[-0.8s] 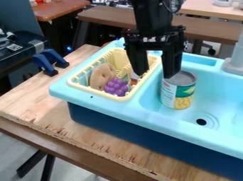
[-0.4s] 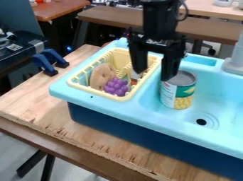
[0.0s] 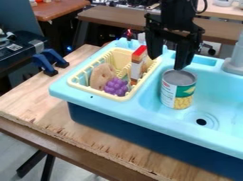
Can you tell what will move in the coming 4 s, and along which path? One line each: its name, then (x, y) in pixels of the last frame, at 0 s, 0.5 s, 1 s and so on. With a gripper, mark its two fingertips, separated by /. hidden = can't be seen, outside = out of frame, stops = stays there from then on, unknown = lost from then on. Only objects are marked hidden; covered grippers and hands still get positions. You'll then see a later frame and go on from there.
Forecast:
can of corn: (178, 89) (178, 89) (178, 89) (179, 89) (181, 90) (185, 92) (202, 101) (226, 109) (241, 114)
robot gripper: (154, 58)/(179, 69) (152, 59)/(177, 70) (158, 60)/(182, 72) (162, 65)/(186, 76) (165, 70)/(189, 80) (169, 76)/(194, 85) (184, 85)/(213, 90) (211, 91)/(232, 97) (228, 94)/(242, 101)

